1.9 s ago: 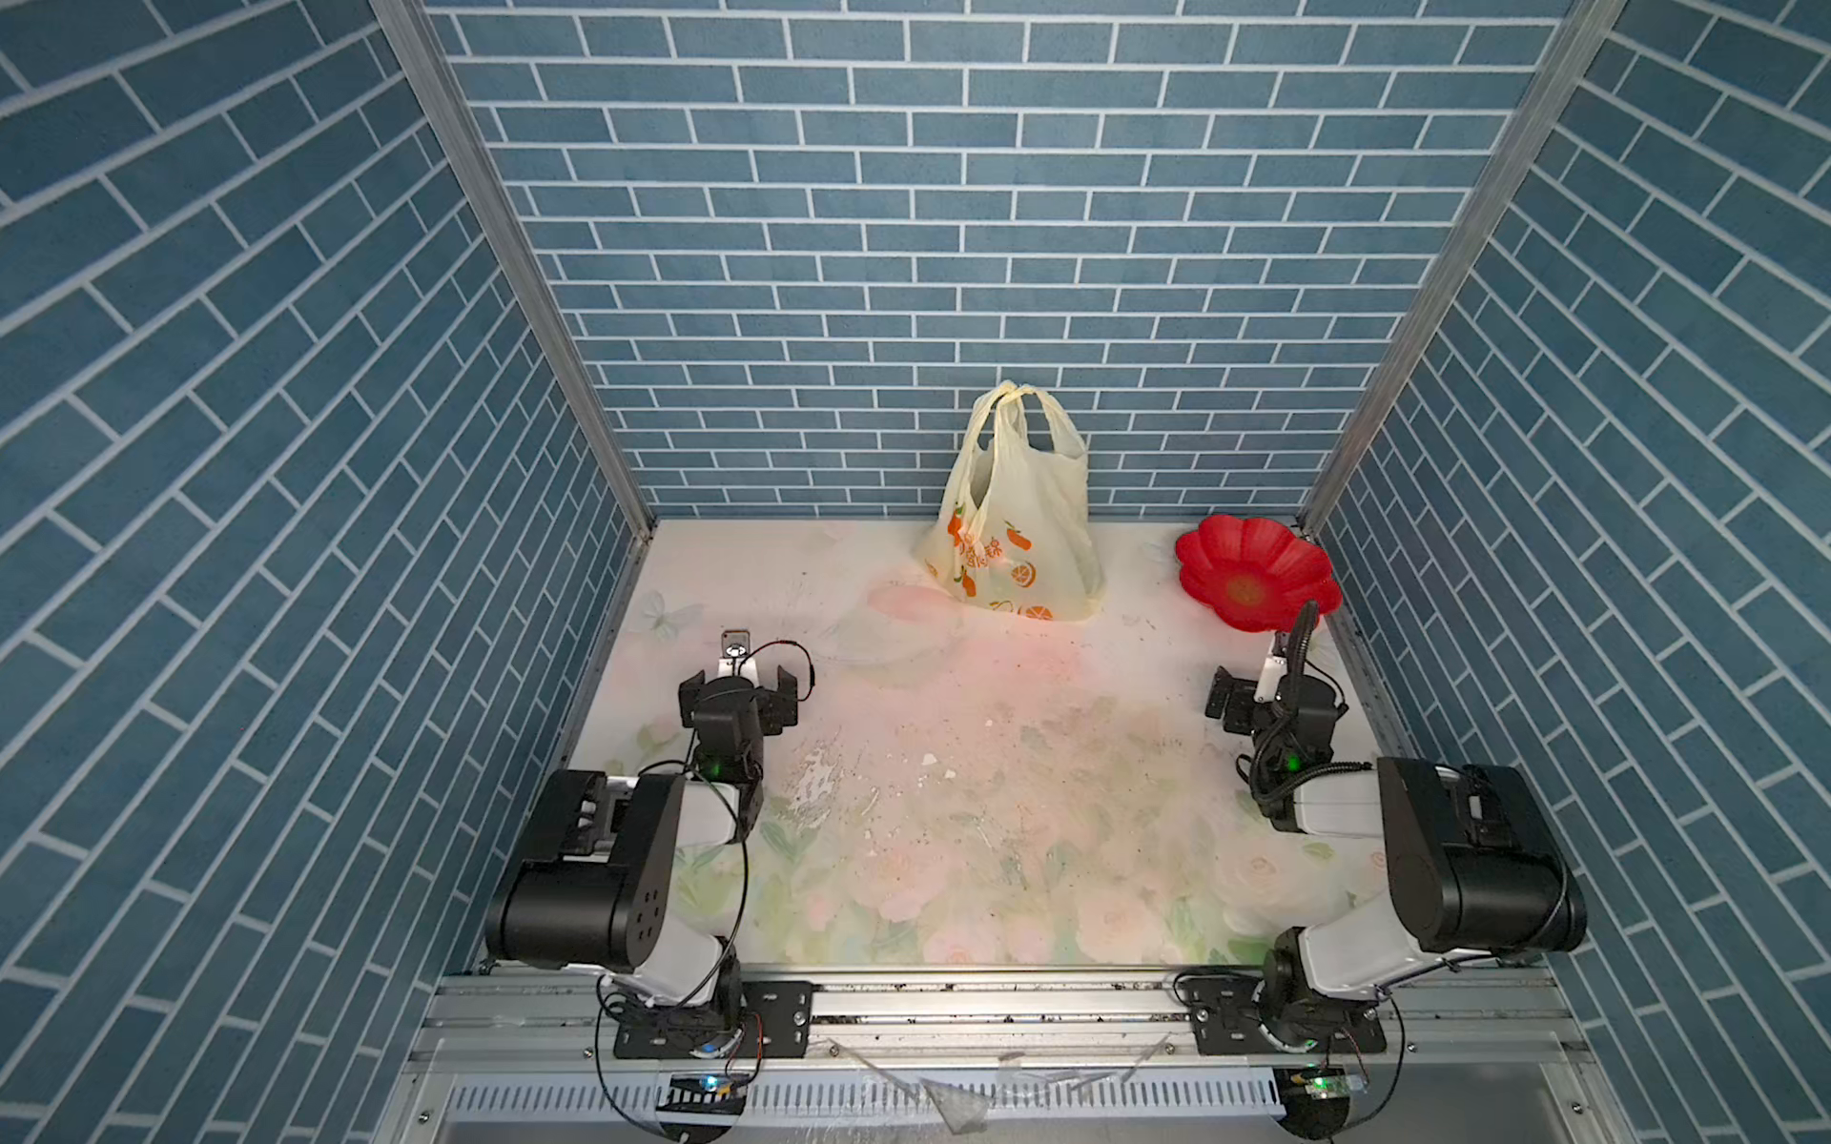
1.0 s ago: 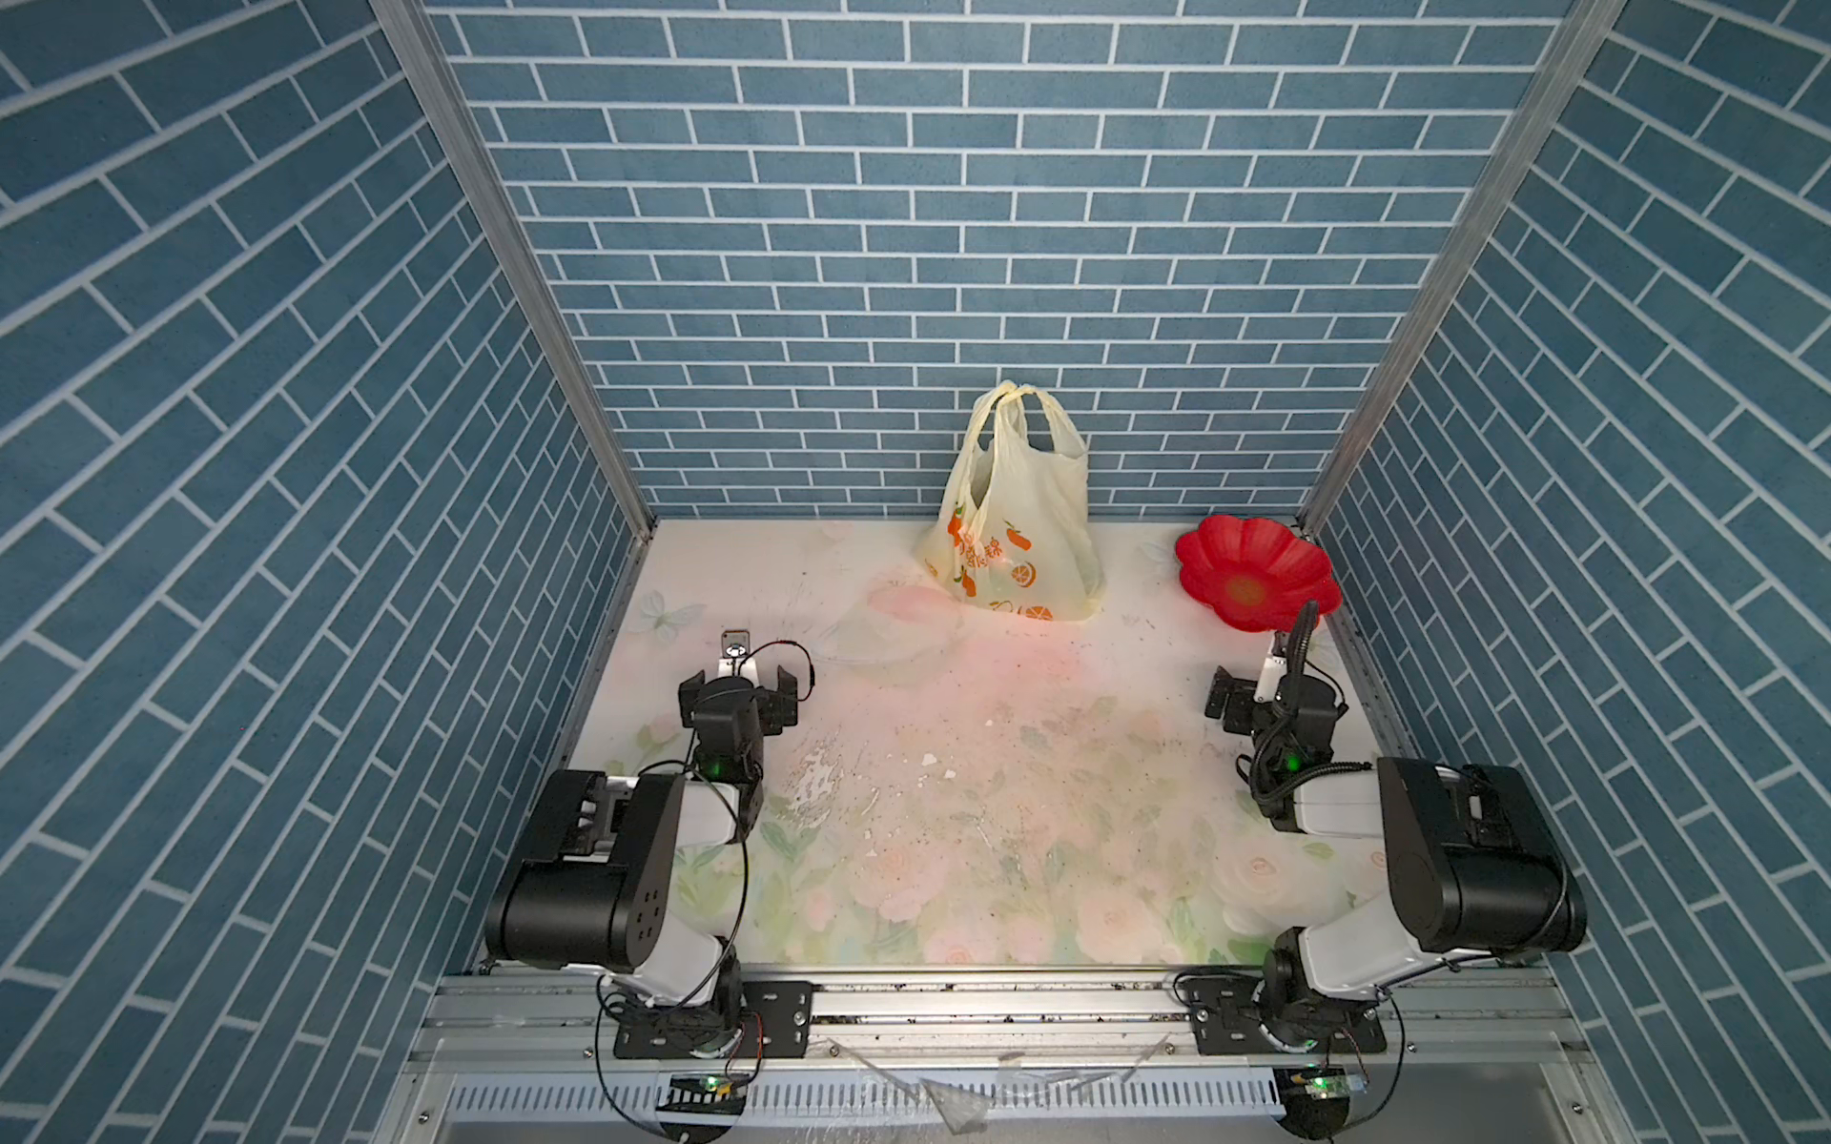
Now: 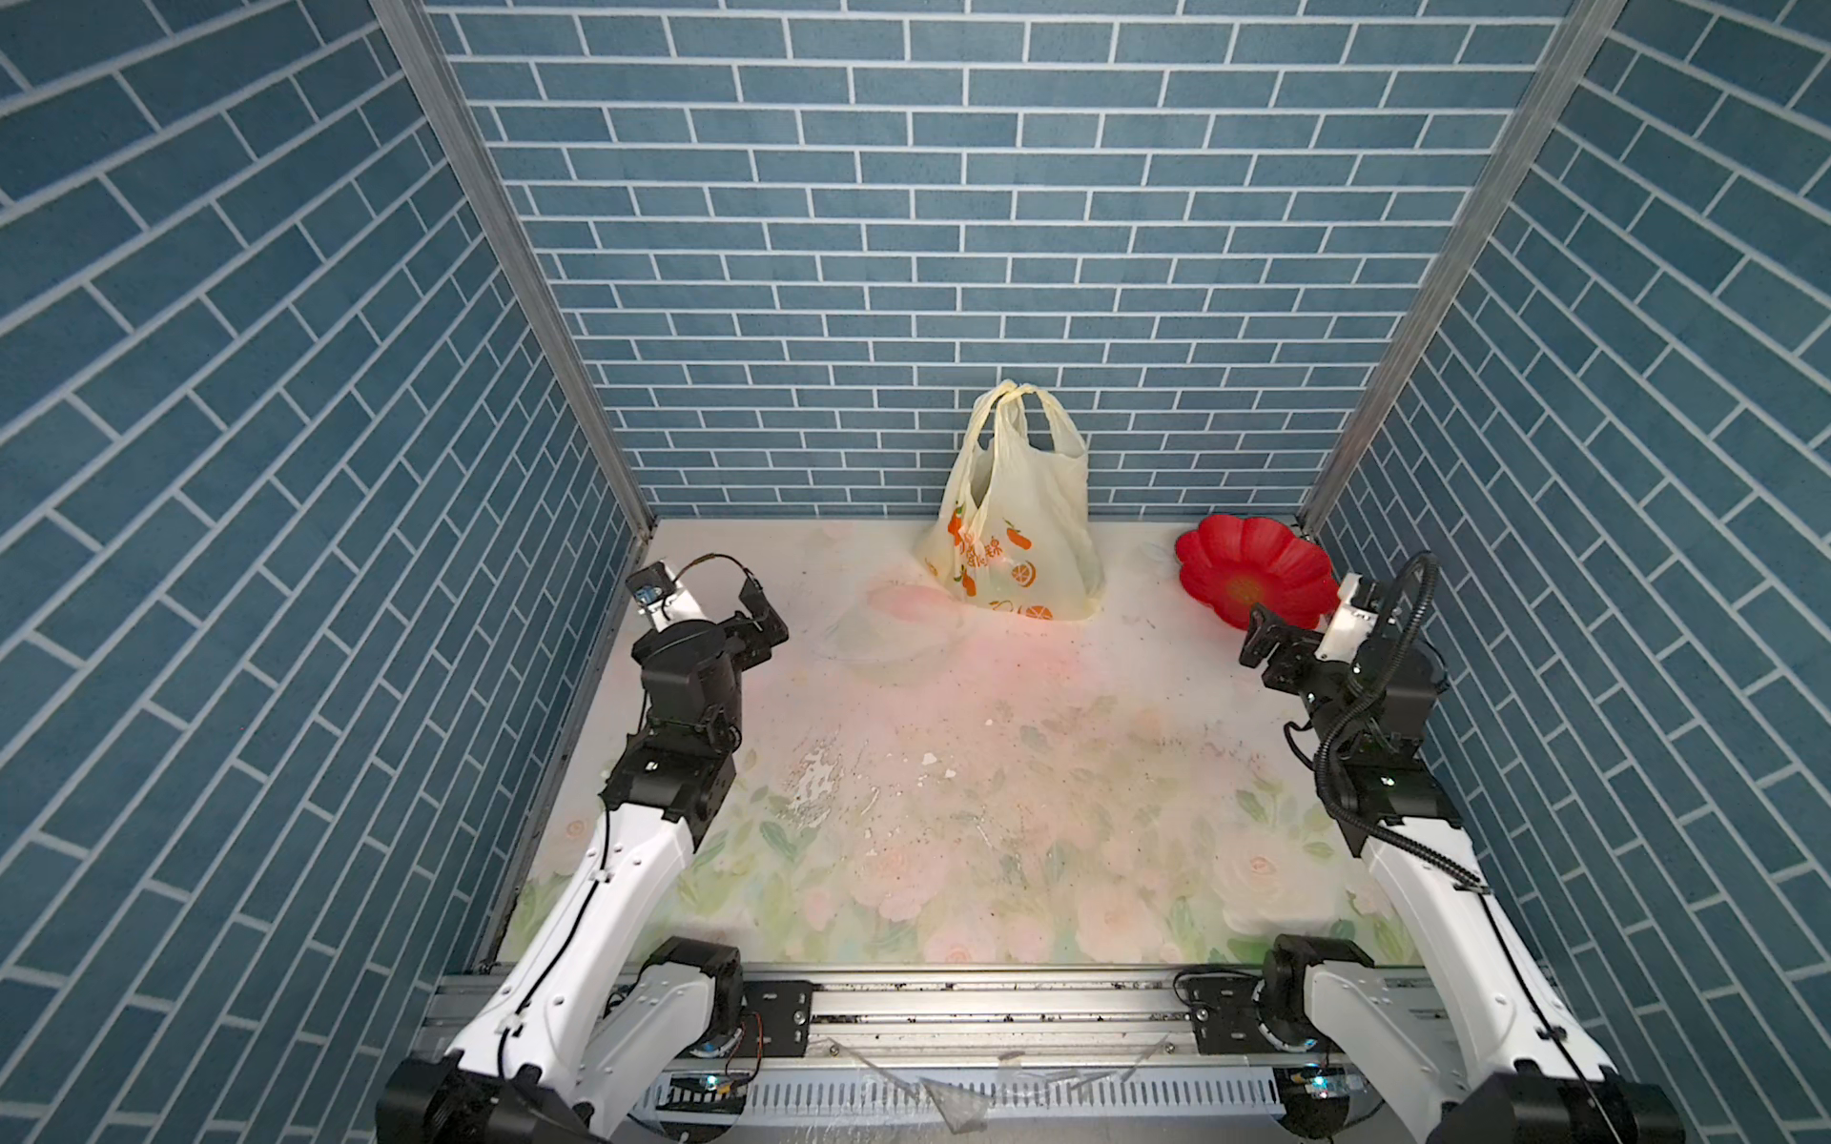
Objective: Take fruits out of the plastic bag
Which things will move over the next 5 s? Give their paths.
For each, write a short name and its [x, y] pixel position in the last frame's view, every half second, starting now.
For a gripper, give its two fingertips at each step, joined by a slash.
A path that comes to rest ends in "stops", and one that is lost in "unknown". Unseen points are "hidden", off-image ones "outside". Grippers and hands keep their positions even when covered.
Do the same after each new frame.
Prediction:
pale yellow plastic bag of fruit: [1013, 523] [1013, 523] [1013, 523] [1013, 523] [1011, 525] [991, 555] [962, 598] [951, 609] [952, 612] [986, 622] [1010, 678]
robot's left gripper: [680, 613]/[755, 580] [855, 510]/[926, 513] [937, 470]/[995, 487] [954, 459]/[991, 468] [966, 458]/[968, 458] [948, 516]/[949, 516] [919, 610]/[920, 610] [905, 633]/[906, 633] [900, 643]/[901, 643] [915, 600]/[916, 600] [893, 670]/[894, 669]
robot's right gripper: [1255, 608]/[1329, 628] [1244, 650]/[1308, 679] [1227, 684]/[1288, 711] [1220, 686]/[1279, 714] [1215, 688]/[1271, 716] [1160, 644]/[1223, 660] [1033, 566]/[1107, 557] [952, 575]/[1026, 550] [998, 537]/[1038, 528] [1085, 531]/[1086, 531] [1131, 665]/[1132, 665]

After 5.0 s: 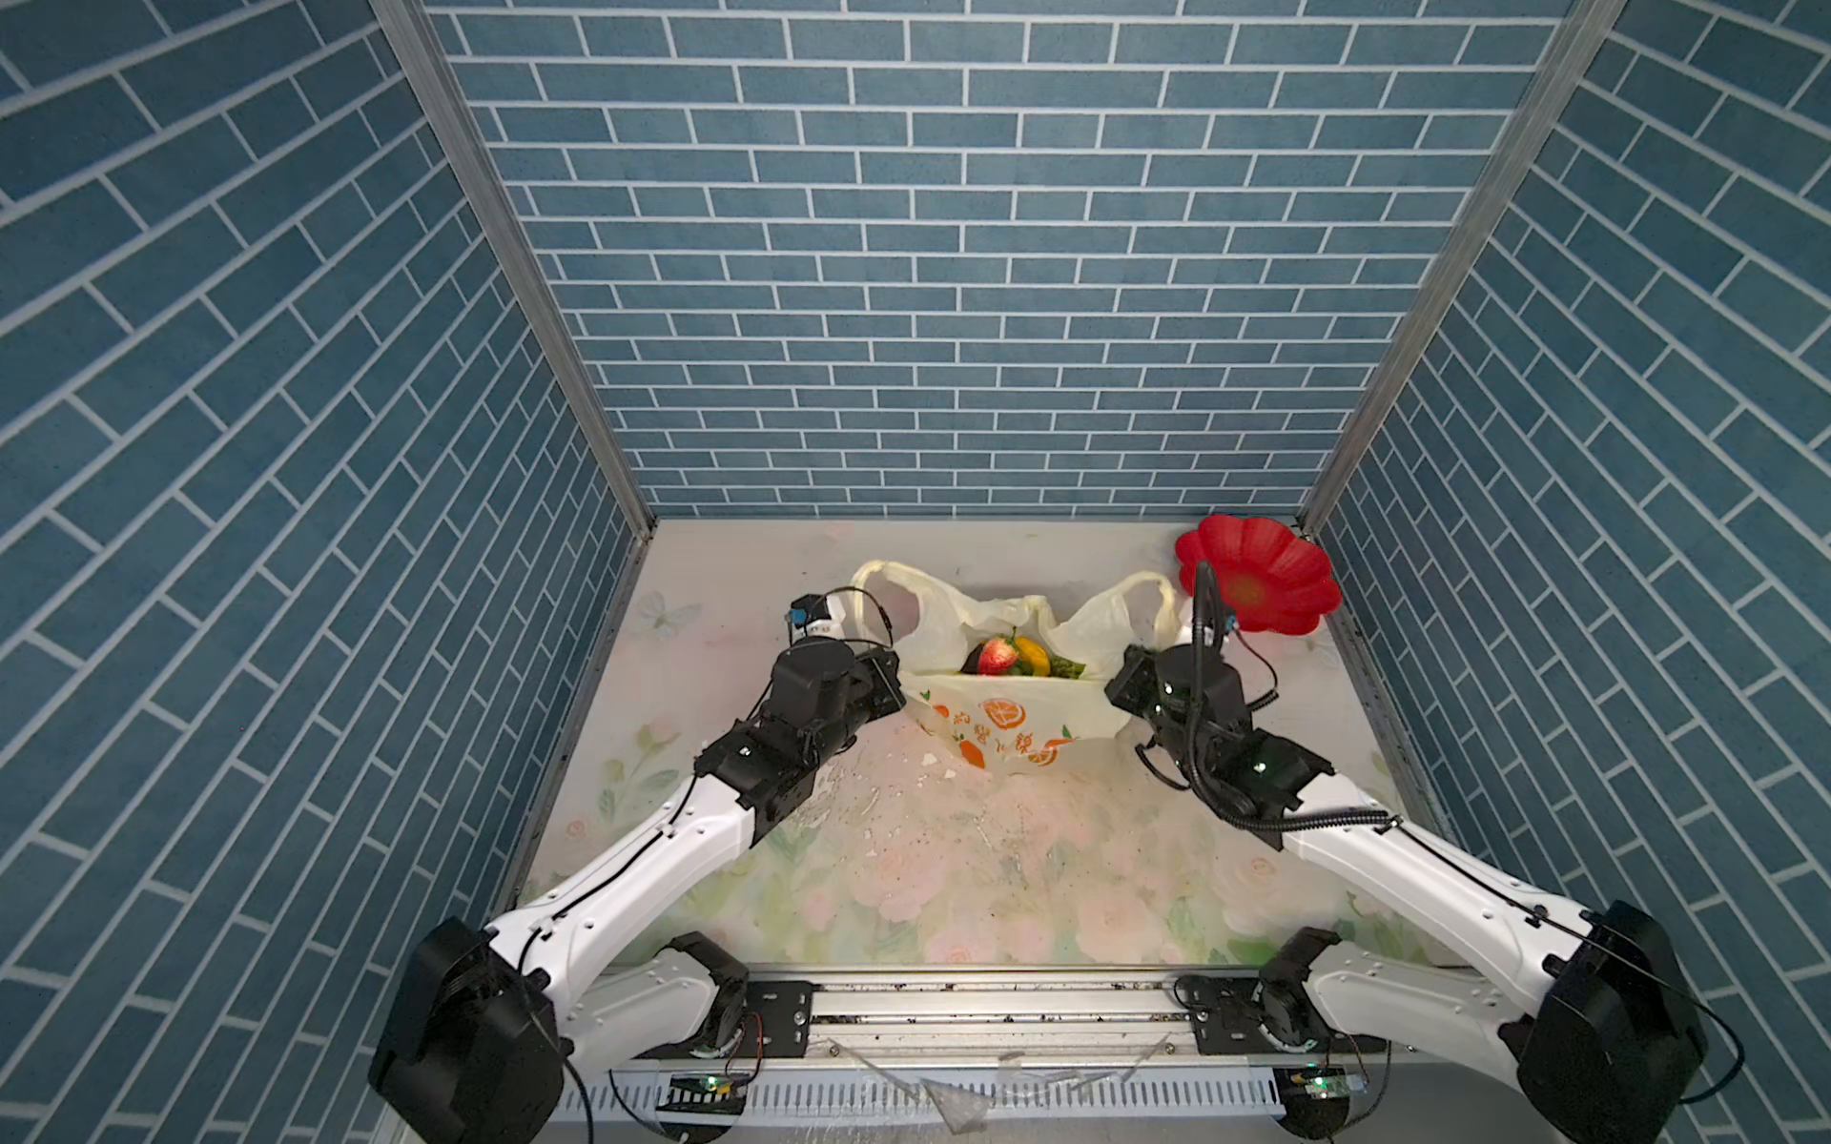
robot's left gripper: [894, 655]/[894, 655] [871, 723]/[918, 706] [795, 710]/[870, 706] [921, 646]/[989, 670] [935, 661]/[996, 693] [931, 680]/[948, 686] [882, 656]/[887, 655] [904, 661]/[907, 661] [915, 665]/[918, 664] stops
robot's right gripper: [1131, 648]/[1132, 648] [1134, 707]/[1135, 708] [1123, 686]/[1123, 687] [1119, 687]/[1120, 687] [1124, 682]/[1125, 682] [1135, 689]/[1136, 689] [1170, 664]/[1171, 665] [1135, 655]/[1170, 671] [1127, 647]/[1195, 642] [1070, 692]/[1129, 674] [1083, 687]/[1119, 679]

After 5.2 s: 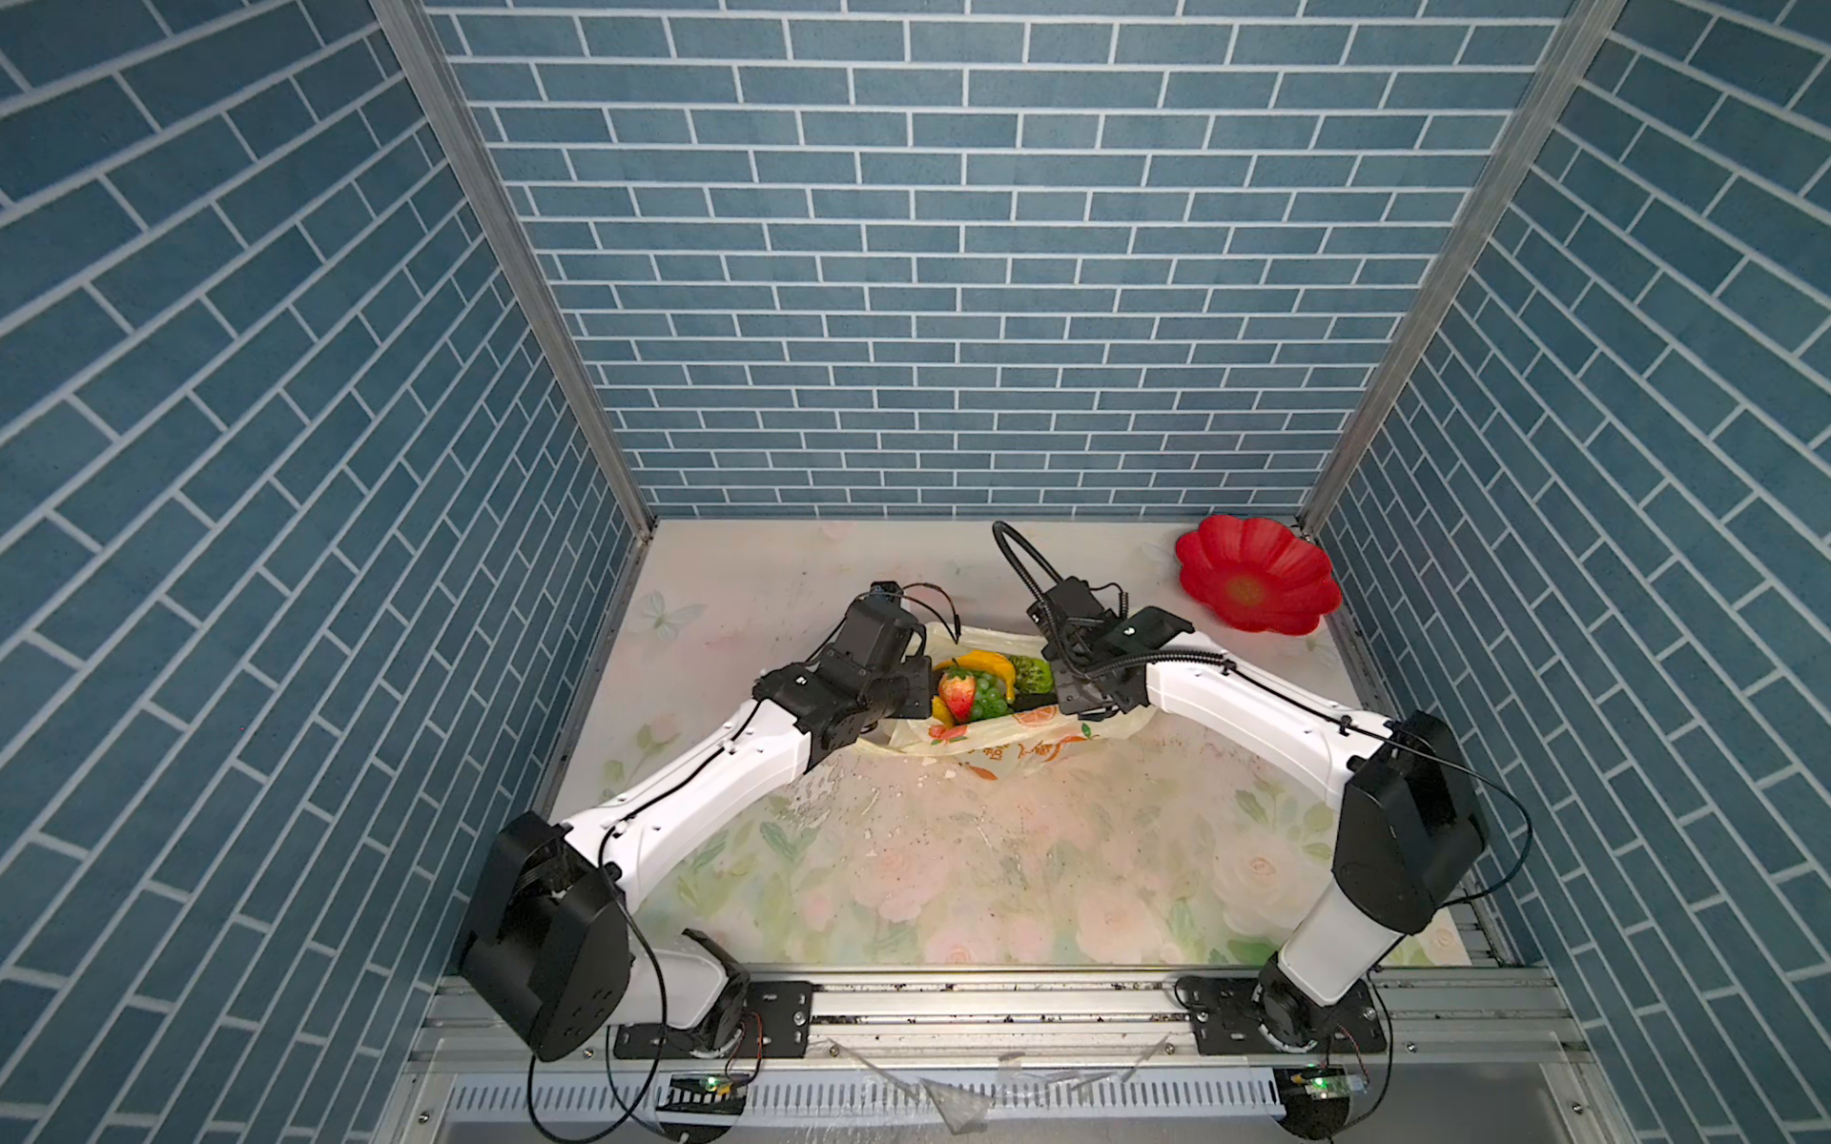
robot's left gripper: [917, 677]/[920, 677] [861, 660]/[863, 659] [875, 673]/[907, 668] [831, 677]/[909, 674] [875, 723]/[927, 711] [880, 758]/[881, 757] [909, 728]/[910, 728] [928, 739]/[929, 739] [925, 739]/[927, 740] [880, 751]/[905, 748] [820, 714]/[894, 723]
robot's right gripper: [1092, 681]/[1093, 681] [1127, 654]/[1128, 654] [1118, 679]/[1119, 680] [1110, 681]/[1111, 681] [1100, 671]/[1101, 671] [1107, 642]/[1108, 643] [1108, 637]/[1145, 658] [1070, 678]/[1133, 684] [1084, 701]/[1109, 702] [1132, 702]/[1133, 702] [1130, 693]/[1132, 693]

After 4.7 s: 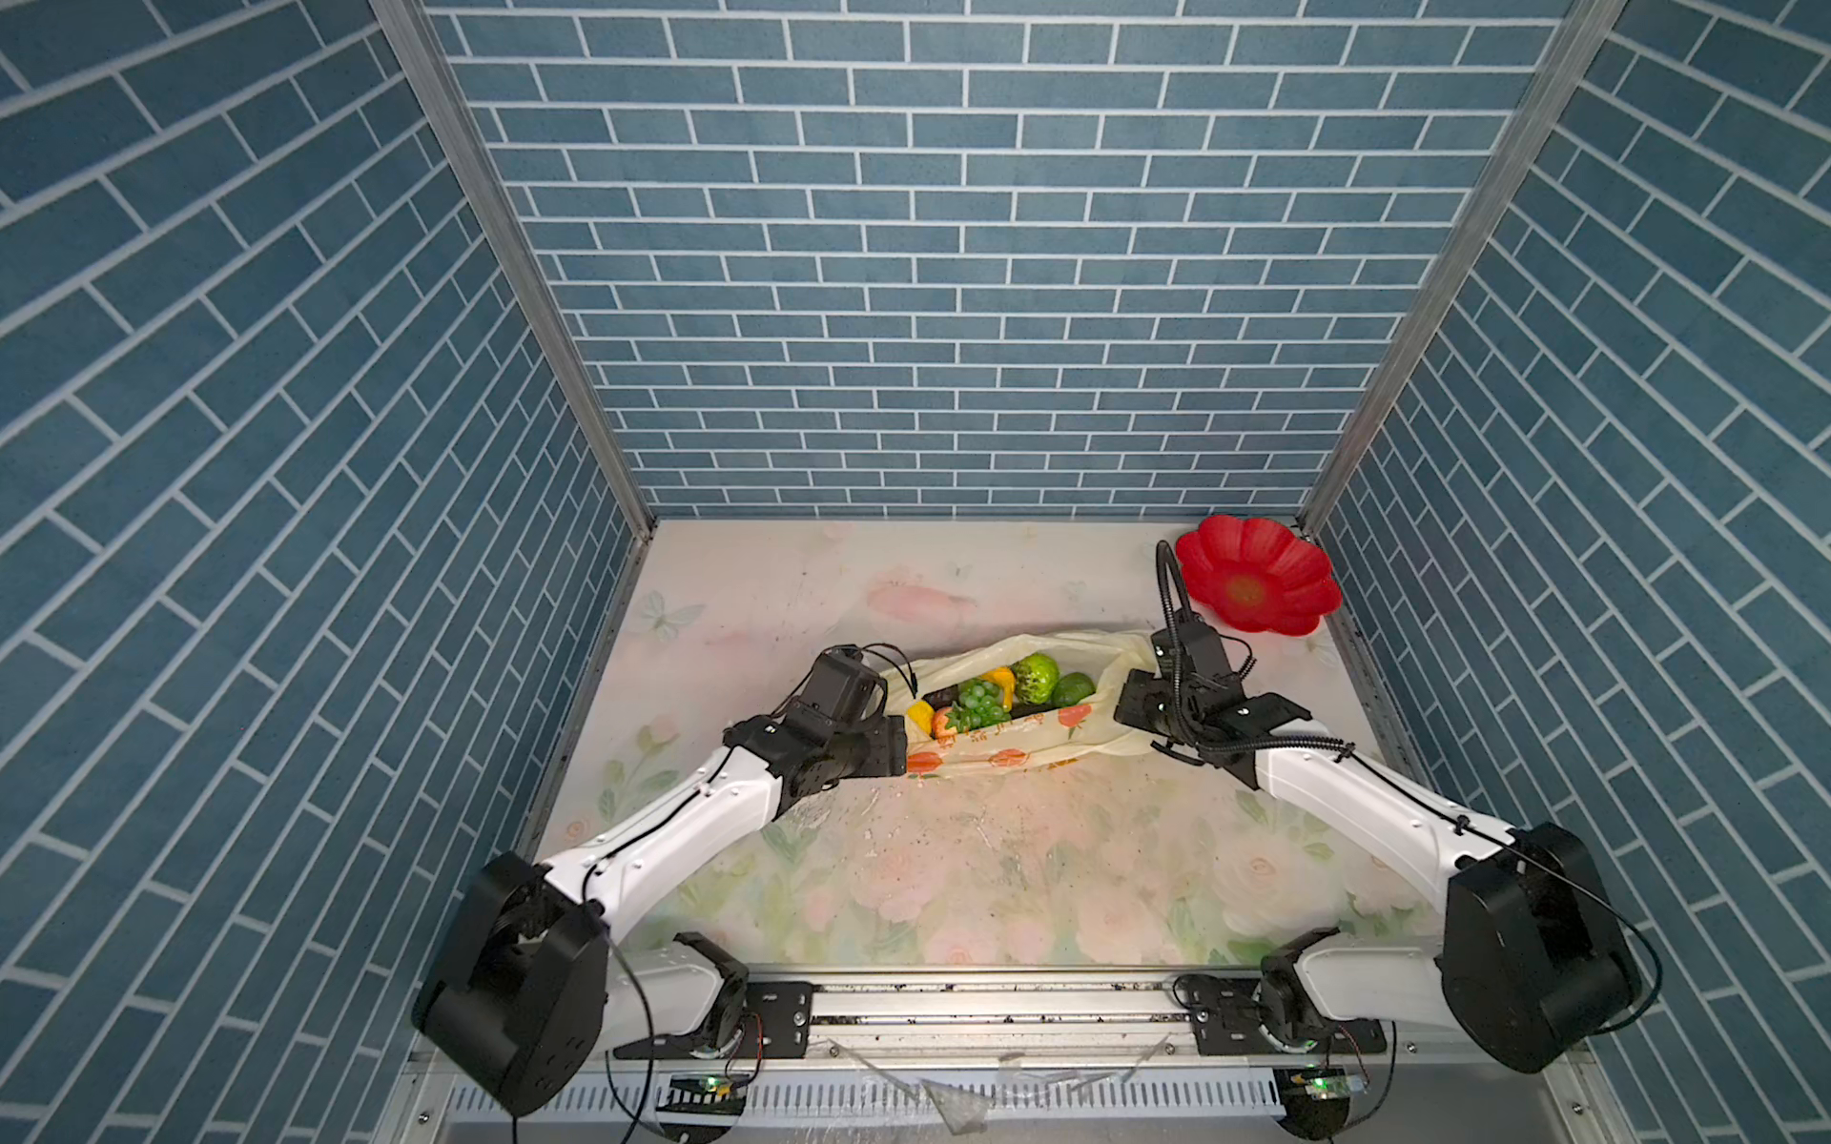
pale yellow plastic bag of fruit: [1019, 704] [1011, 704] [998, 701] [981, 681] [984, 681] [984, 683] [984, 685] [984, 687] [974, 688] [967, 673] [967, 666]
robot's left gripper: [850, 744]/[906, 742] [868, 686]/[943, 715] [879, 668]/[891, 670] [862, 652]/[878, 647] [835, 690]/[901, 675] [871, 733]/[879, 730] [873, 725]/[875, 724] [875, 726]/[877, 726] [856, 738]/[857, 738] [855, 721]/[856, 721] [871, 729]/[872, 729]
robot's right gripper: [1130, 694]/[1131, 694] [1127, 687]/[1128, 687] [1126, 689]/[1127, 689] [1106, 684]/[1107, 684] [1095, 680]/[1096, 681] [1098, 694]/[1099, 694] [1088, 674]/[1132, 686] [1066, 671]/[1115, 660] [1094, 642]/[1095, 642] [1032, 591]/[1042, 594] [1037, 624]/[1086, 633]

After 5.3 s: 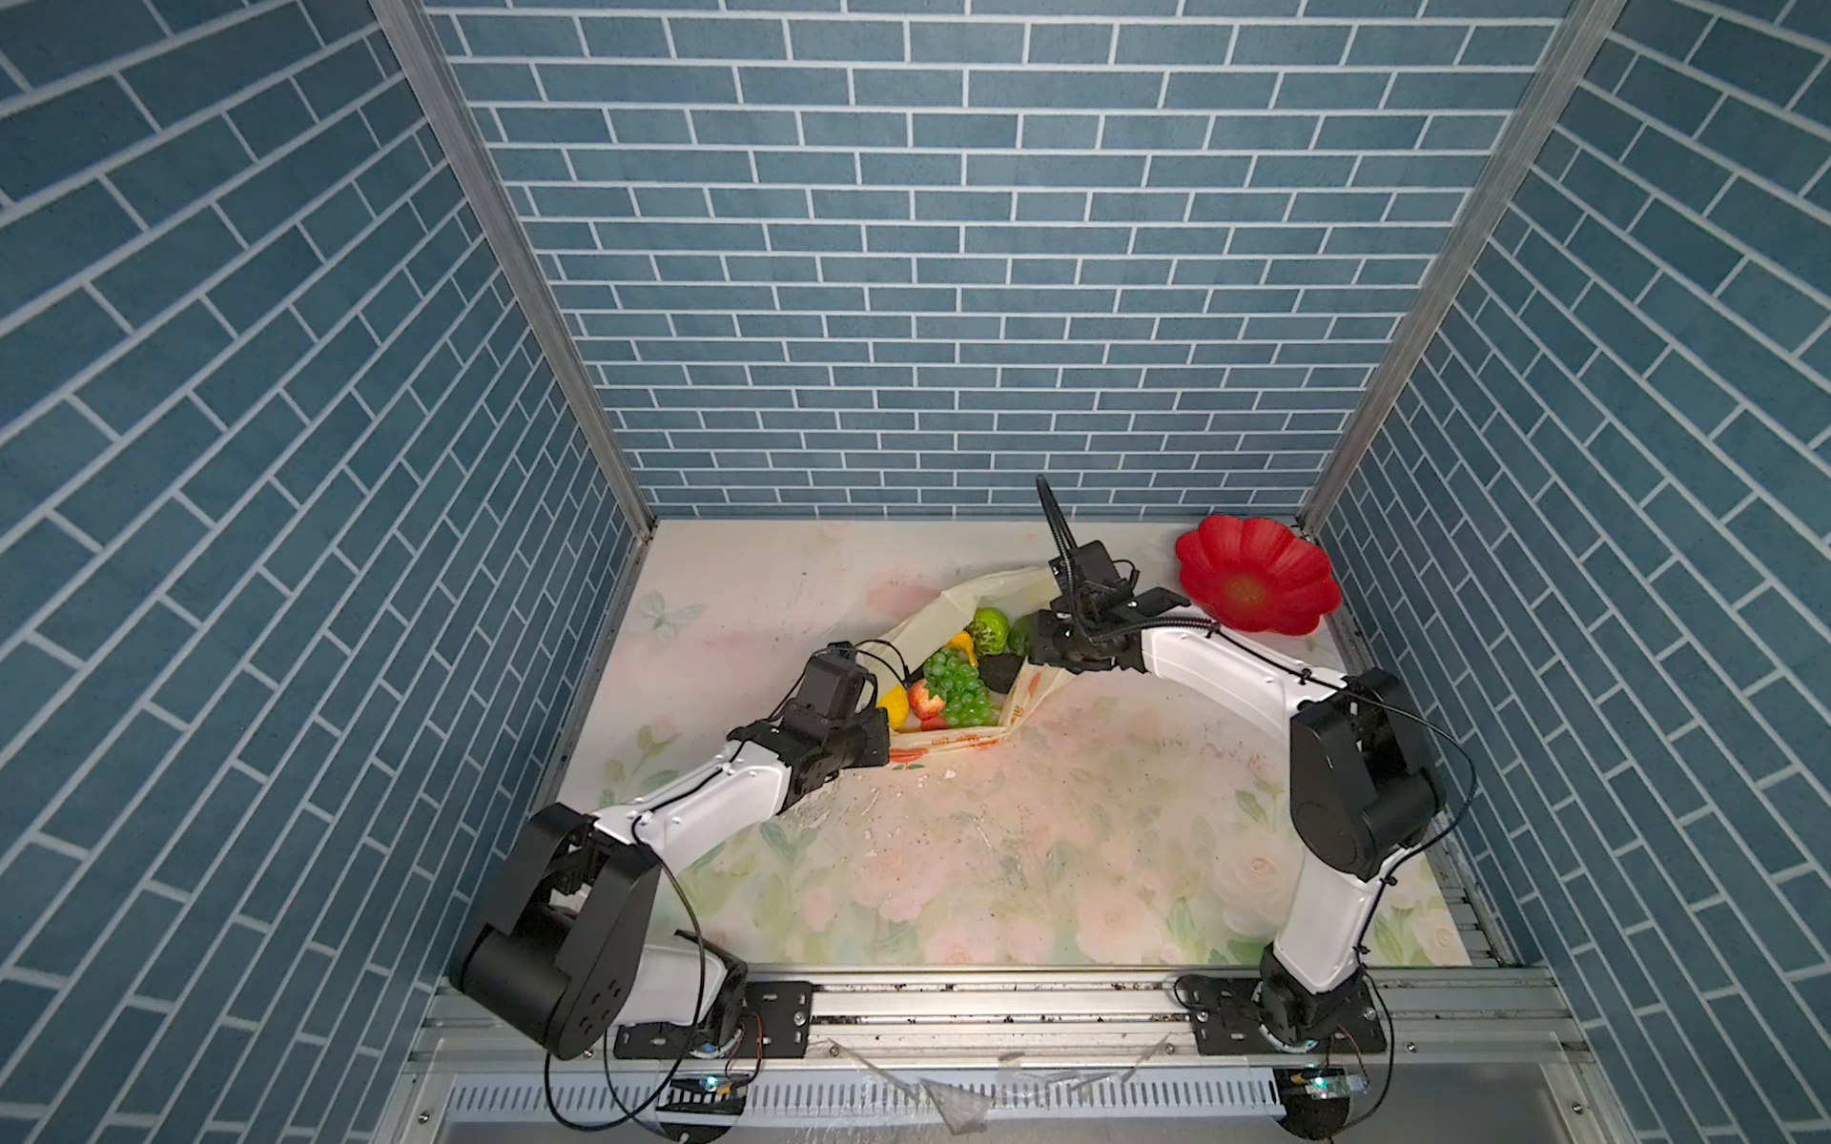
robot's left gripper: [876, 732]/[877, 732] [873, 733]/[874, 733] [860, 734]/[861, 734] [835, 705]/[836, 704] stops
robot's right gripper: [1027, 644]/[1059, 648] [1076, 695]/[1077, 695] [1060, 706]/[1061, 706] [1030, 663]/[1031, 663] [1019, 671]/[1056, 677] [1126, 618]/[1166, 634] [1246, 625]/[1282, 661] [1266, 649]/[1292, 689] [1271, 640]/[1294, 680] [1269, 602]/[1295, 649] [1262, 608]/[1276, 638]

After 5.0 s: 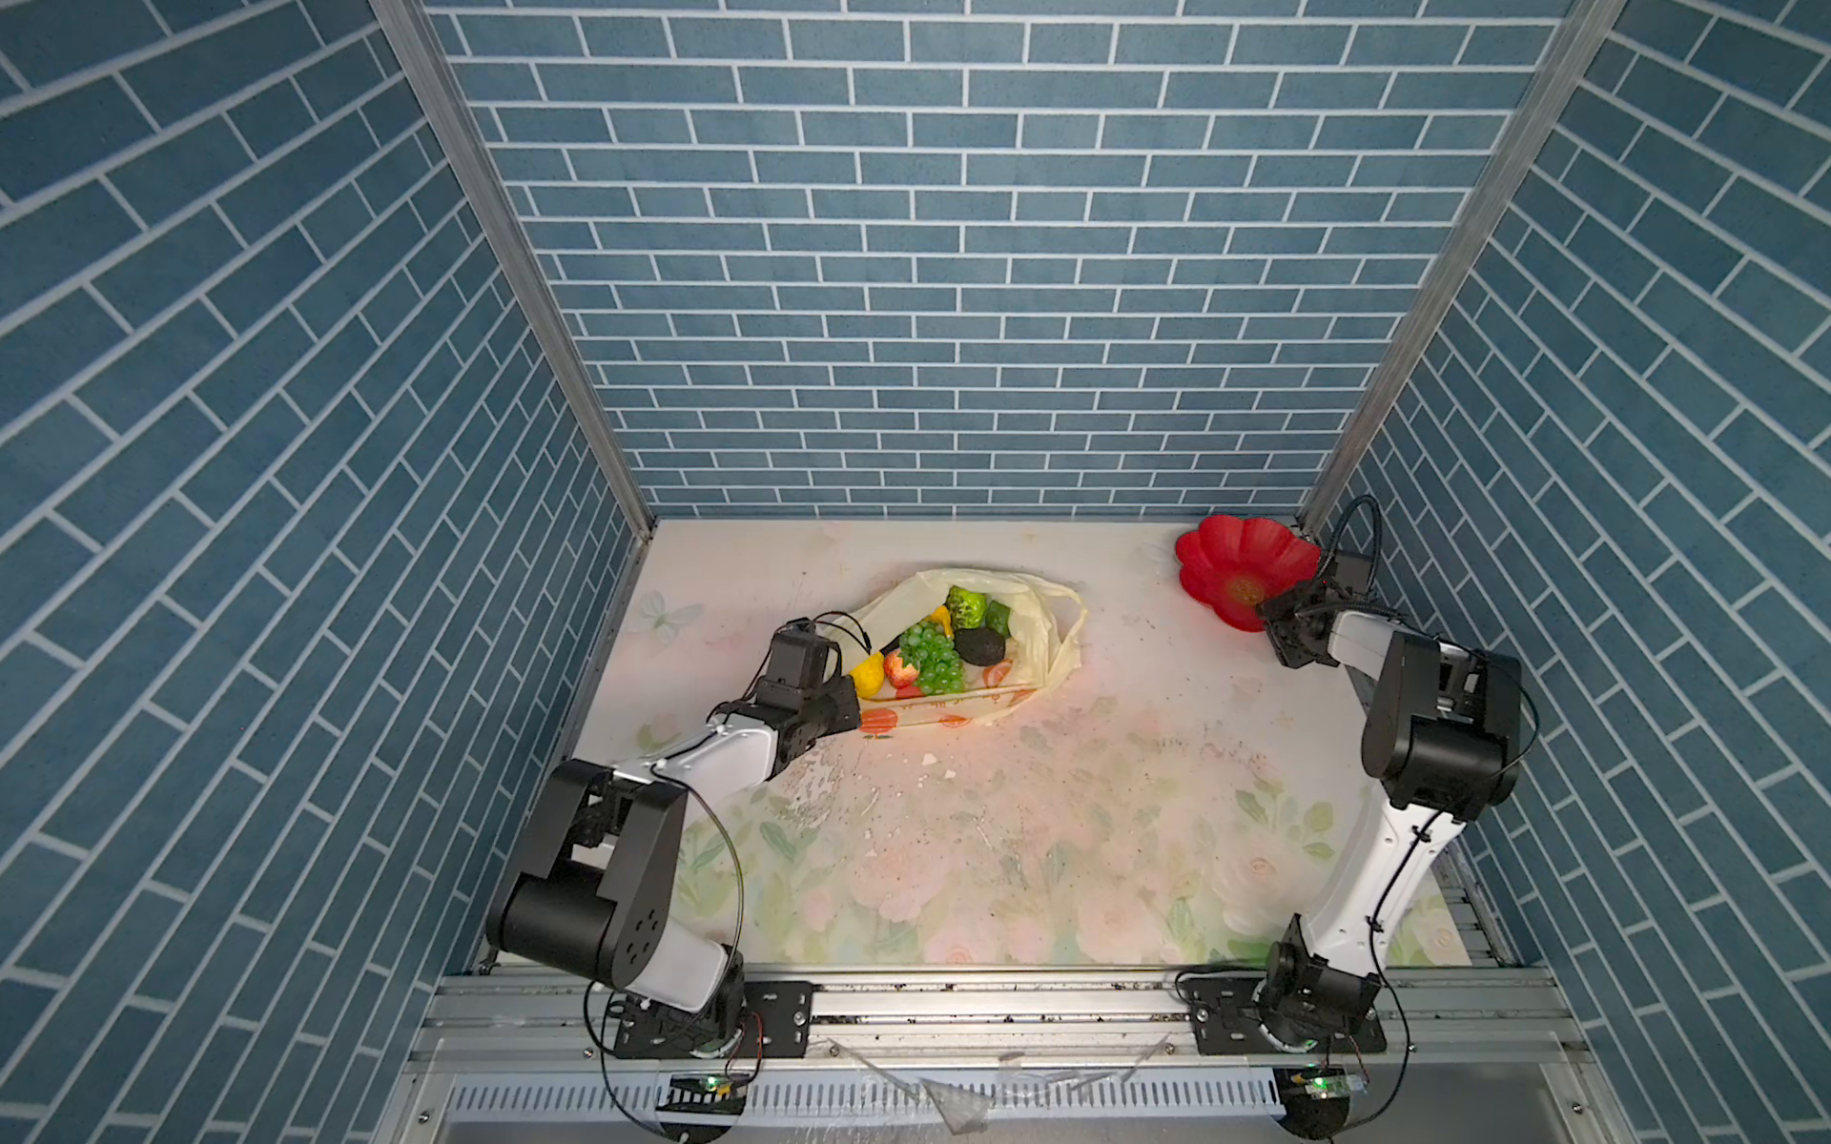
red flower-shaped bowl: [1250, 572] [1222, 575] [1196, 612] [1171, 685] [1133, 775] [1117, 825] stops
robot's right gripper: [1262, 608]/[1276, 638] [1264, 619]/[1265, 622] [1251, 653]/[1252, 655] [1238, 720]/[1239, 722] [1208, 799]/[1210, 801] [1198, 848]/[1200, 850] [1205, 848]/[1222, 864] [1189, 733]/[1232, 758] [1045, 632]/[1093, 634] [1021, 625]/[1050, 622] [1065, 635]/[1066, 635]

